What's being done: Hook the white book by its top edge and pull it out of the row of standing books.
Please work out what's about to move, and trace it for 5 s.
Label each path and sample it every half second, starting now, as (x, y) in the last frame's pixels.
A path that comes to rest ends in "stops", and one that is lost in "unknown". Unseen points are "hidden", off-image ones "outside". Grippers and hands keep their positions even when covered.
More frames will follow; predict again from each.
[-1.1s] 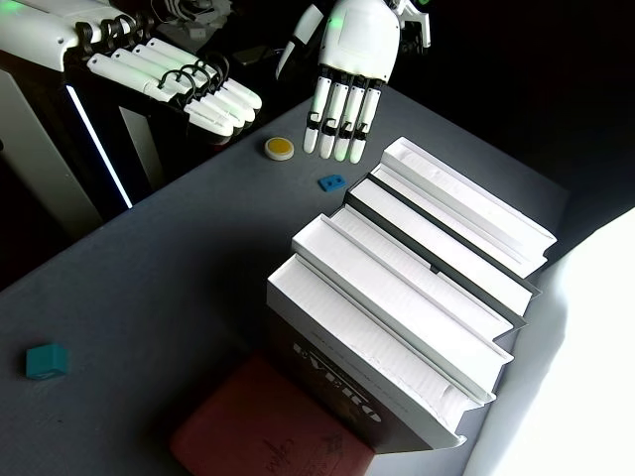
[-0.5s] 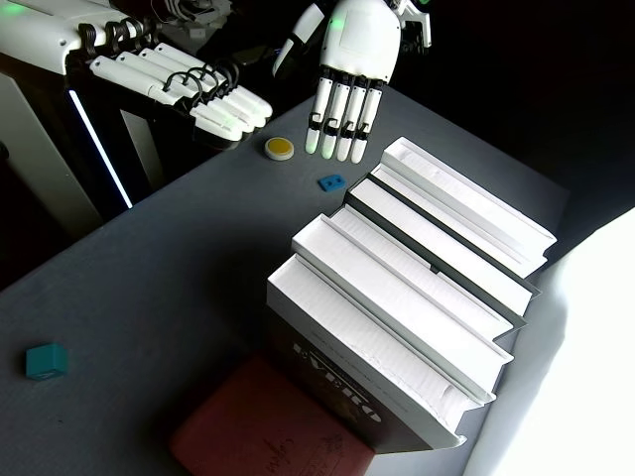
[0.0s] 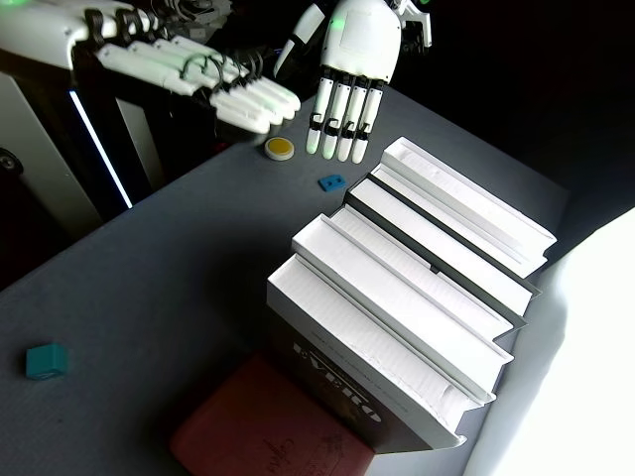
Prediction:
white hardcover book: (369, 325) (369, 325) (369, 325) (369, 325) (369, 325) (360, 319) (344, 304) (322, 288) (304, 282) (292, 291) (291, 292)
left robot hand: (189, 65) (223, 102) (248, 147) (258, 184) (261, 192) (231, 173) (198, 147) (167, 131) (150, 130) (146, 169) (150, 181)

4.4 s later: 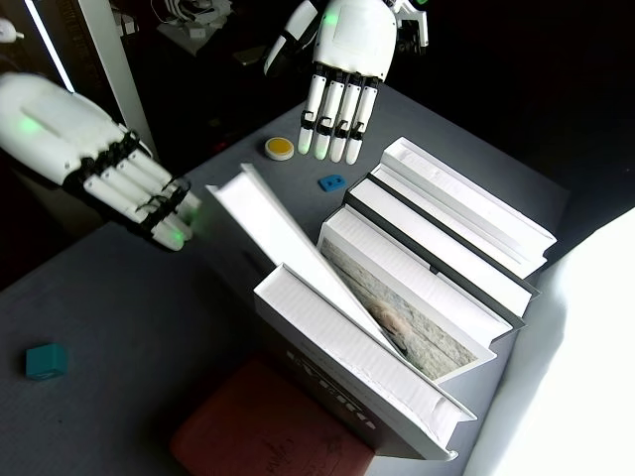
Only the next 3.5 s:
white hardcover book: (293, 291) (292, 292) (291, 294) (282, 301) stops
left robot hand: (145, 167) (149, 178) (154, 190) (145, 194) (133, 157) (143, 109) (153, 62) (164, 15)

